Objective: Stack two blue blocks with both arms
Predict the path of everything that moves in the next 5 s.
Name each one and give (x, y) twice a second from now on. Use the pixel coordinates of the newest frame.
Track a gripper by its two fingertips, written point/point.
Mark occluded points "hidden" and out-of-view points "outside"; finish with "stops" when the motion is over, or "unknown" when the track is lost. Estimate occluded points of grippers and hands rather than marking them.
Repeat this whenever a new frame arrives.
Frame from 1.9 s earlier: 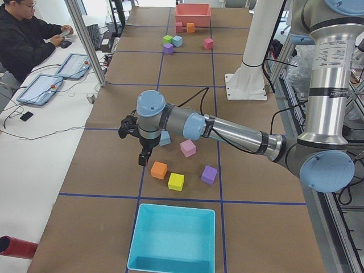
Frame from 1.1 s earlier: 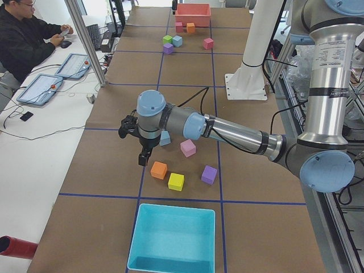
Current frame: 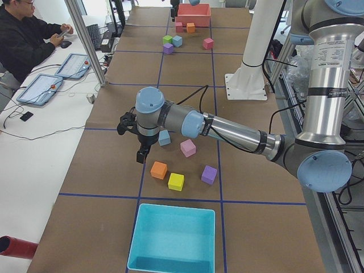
robot's right gripper: (173, 22)/(176, 17) (174, 29)/(177, 24) (174, 32)/(176, 27) (173, 34)/(176, 29) (173, 37)/(176, 31) (174, 37)/(177, 31) (173, 39)/(177, 33) (173, 41)/(177, 36) stops

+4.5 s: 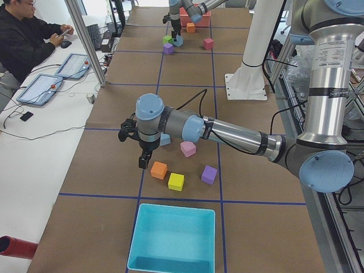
light blue block: (178, 41) (178, 41) (178, 41) (177, 40) (177, 39) (179, 41) (180, 46) (179, 50) (177, 54) (176, 63) (174, 69)
robot's left gripper: (145, 166)/(153, 149) (145, 167)/(153, 149) (147, 168)/(154, 150) (147, 169)/(155, 151) (147, 169)/(155, 151) (148, 169)/(155, 151) (148, 169)/(156, 151) (149, 170)/(156, 152) (150, 172)/(157, 153) (151, 174)/(157, 155) (151, 176)/(158, 157)
robot's right gripper: (175, 41)/(179, 35) (175, 42)/(179, 37) (176, 44)/(179, 39) (176, 44)/(178, 40) (175, 43)/(177, 40) (178, 42)/(180, 39) (180, 50)/(181, 47) (178, 54)/(177, 50) (177, 58)/(176, 54) (176, 67)/(174, 62) (174, 73)/(173, 68)

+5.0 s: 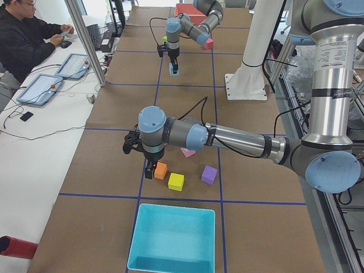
light blue block: (174, 69) (176, 73) (179, 76) (181, 78) (183, 80) (184, 82) stops
robot's left gripper: (151, 176)/(158, 157) (152, 177)/(158, 159) (152, 178)/(158, 160) (152, 180)/(158, 161) (152, 181)/(158, 162) (152, 181)/(158, 162) (152, 180)/(157, 161) (146, 167)/(149, 148) (149, 143)/(148, 128) (157, 133)/(156, 121) (157, 138)/(156, 125)
robot's right gripper: (174, 73)/(173, 68) (175, 77)/(174, 71) (179, 80)/(178, 75) (182, 84)/(182, 78) (184, 85)/(184, 79) (184, 85)/(183, 78) (184, 84)/(183, 76) (178, 72)/(177, 64) (171, 51)/(170, 45) (168, 33)/(166, 26) (168, 32)/(166, 25)

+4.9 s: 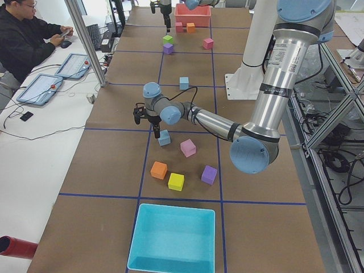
light blue block: (164, 138) (164, 138) (164, 138) (164, 138) (164, 138) (164, 138) (161, 125) (160, 103) (167, 83) (172, 75) (175, 75)
robot's left gripper: (157, 138)/(156, 125) (158, 139)/(156, 126) (161, 140)/(159, 127) (162, 141)/(160, 129) (166, 143)/(163, 131) (166, 141)/(165, 134) (165, 135)/(164, 128) (161, 106)/(160, 100) (168, 84)/(169, 79) (173, 77)/(174, 72) (177, 78)/(178, 73)

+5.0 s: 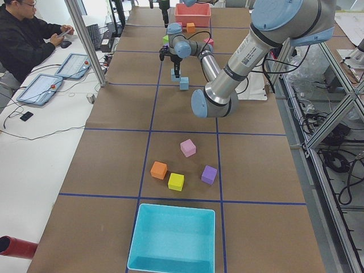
light blue block: (176, 75) (177, 75) (178, 76) (180, 76) (182, 76) stops
robot's left gripper: (178, 78)/(178, 73) (179, 79)/(180, 74) (180, 79)/(180, 74) (182, 79)/(182, 74) (185, 80)/(186, 75) (186, 79)/(186, 74) (186, 79)/(186, 74) (186, 79)/(186, 72) (185, 78)/(187, 70) (184, 76)/(185, 67) (170, 79)/(173, 69)
robot's right gripper: (166, 27)/(164, 20) (166, 28)/(164, 20) (166, 28)/(164, 21) (166, 28)/(165, 21) (166, 28)/(165, 21) (166, 28)/(165, 21) (166, 28)/(165, 21) (166, 28)/(165, 21) (166, 28)/(165, 21) (166, 28)/(165, 21) (165, 19)/(163, 13)

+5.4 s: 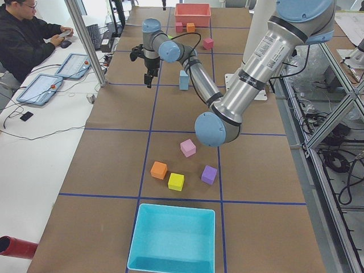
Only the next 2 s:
robot's left gripper: (149, 88)/(156, 78) (130, 110)/(139, 99) (121, 144)/(132, 130) (127, 170)/(139, 153) (134, 180)/(144, 162)
robot's right gripper: (164, 10)/(163, 3) (167, 4)/outside (172, 2)/outside stops

